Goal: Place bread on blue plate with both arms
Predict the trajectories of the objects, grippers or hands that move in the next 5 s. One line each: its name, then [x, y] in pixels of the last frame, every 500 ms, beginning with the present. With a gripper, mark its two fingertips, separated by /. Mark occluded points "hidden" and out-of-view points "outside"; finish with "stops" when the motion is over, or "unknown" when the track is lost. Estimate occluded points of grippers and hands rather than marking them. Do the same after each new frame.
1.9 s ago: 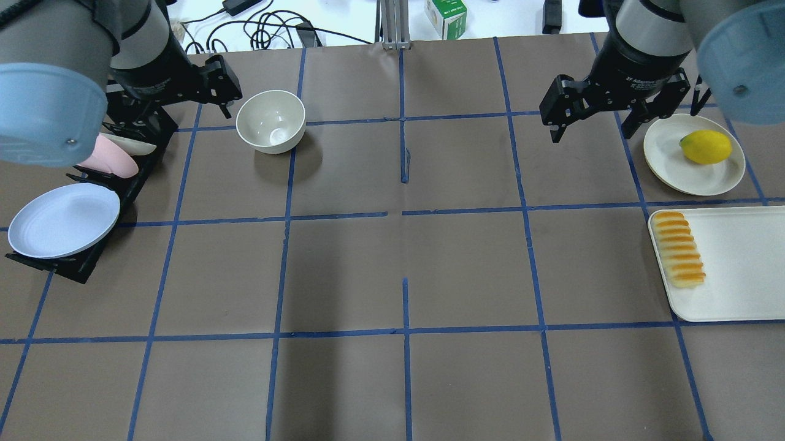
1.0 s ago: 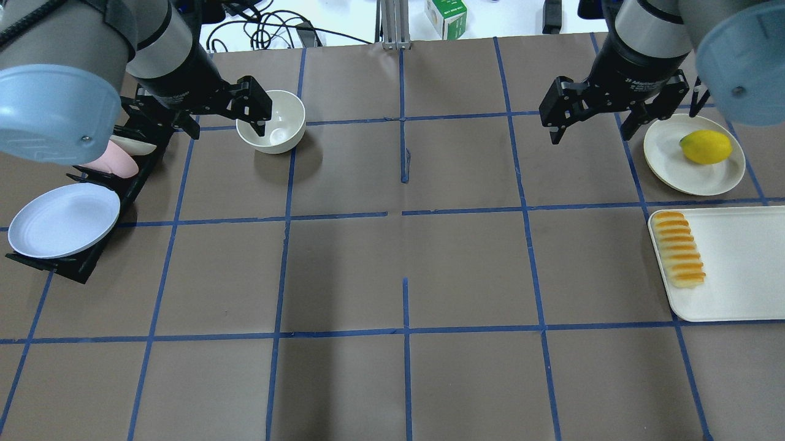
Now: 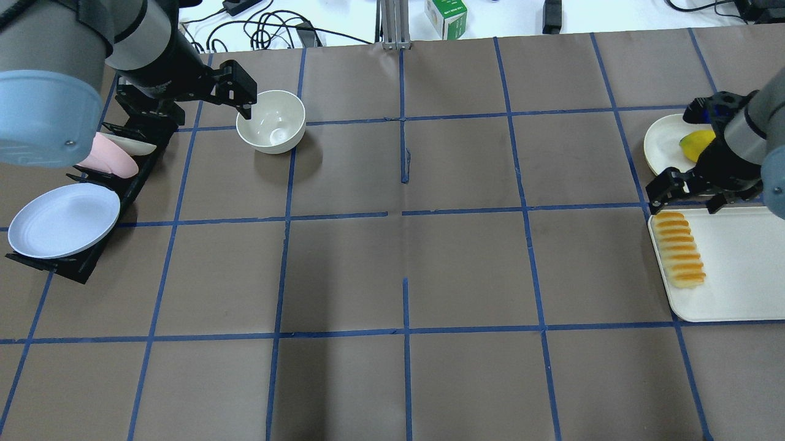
striped bread loaf: [678, 249] [678, 249] [679, 248] [683, 241] [688, 233] [692, 225] [690, 208] [689, 193] stops
robot's left gripper: [187, 120]/[248, 114] [167, 122]/[228, 116] [173, 139]/[230, 135] [171, 136]/[227, 132] [169, 132]/[225, 129] [165, 134]/[221, 130] [114, 133]/[172, 120] [24, 161]/[82, 138] outside/[34, 188] outside/[26, 209] outside/[20, 214]
robot's right gripper: [652, 208]/[706, 208] [669, 240]/[718, 242] [661, 249]/[706, 251] [666, 251]/[692, 252] [682, 241]/[688, 241] [690, 228]/[695, 228] [687, 218]/[693, 218] [686, 194]/[692, 193] stops

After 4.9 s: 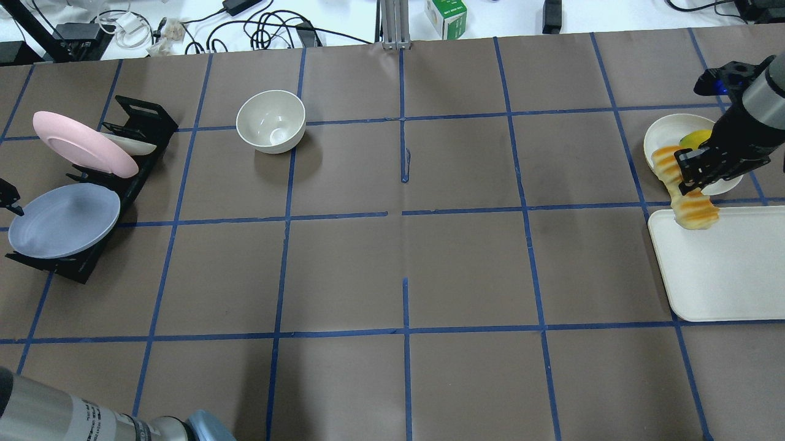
striped bread loaf: [686, 189] [683, 189] [681, 188] [679, 184] [650, 171] [638, 169] [625, 167] [611, 163] [598, 161] [590, 161] [583, 162]
blue plate: [64, 221] [64, 221] [64, 220] [64, 219] [65, 219] [65, 219] [64, 214] [60, 209] [57, 204] [159, 190] [261, 176]
robot's left gripper: outside/[20, 213] outside/[23, 221] [8, 233]/[20, 226] [11, 229]/[11, 229] [12, 230]/[12, 230] [12, 233]/[20, 228] [22, 229]/[22, 229] [6, 219]/[6, 219] outside [38, 212]/[38, 212] [192, 174]/[192, 174]
robot's right gripper: [683, 191]/[689, 191] [681, 190]/[686, 190] [680, 191]/[685, 191] [679, 186]/[684, 186] [647, 174]/[652, 174] [636, 172]/[641, 172] [634, 172]/[639, 172] [605, 164]/[610, 164] [596, 162]/[601, 162] [581, 163]/[586, 163] [577, 164]/[582, 163]

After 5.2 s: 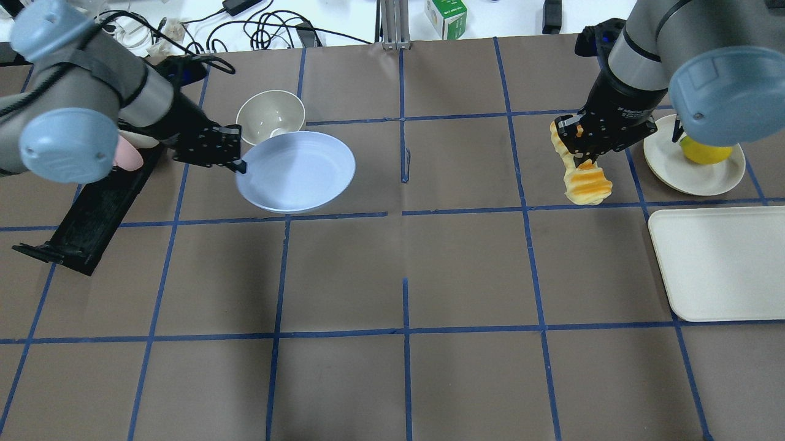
striped bread loaf: [580, 162] [577, 169] [543, 179] [491, 191] [442, 193] [401, 199] [381, 212] [384, 213] stops
blue plate: [296, 172] [366, 190] [391, 203] [391, 213] stops
robot's left gripper: [242, 170]/[242, 170] [334, 177]/[334, 177] [348, 197]/[353, 197] [289, 176]/[332, 173] [222, 154]/[280, 154] [202, 156]/[267, 150] [212, 151]/[277, 142] [216, 152]/[281, 143] [227, 149]/[290, 138] stops
robot's right gripper: [578, 164]/[584, 164] [578, 169]/[583, 169] [544, 180]/[549, 180] [489, 191]/[494, 191] [440, 195]/[444, 196] [401, 199]/[405, 200] [379, 211]/[389, 214] [368, 195]/[405, 206] [417, 159]/[463, 170] [521, 120]/[578, 122] [533, 116]/[597, 114]

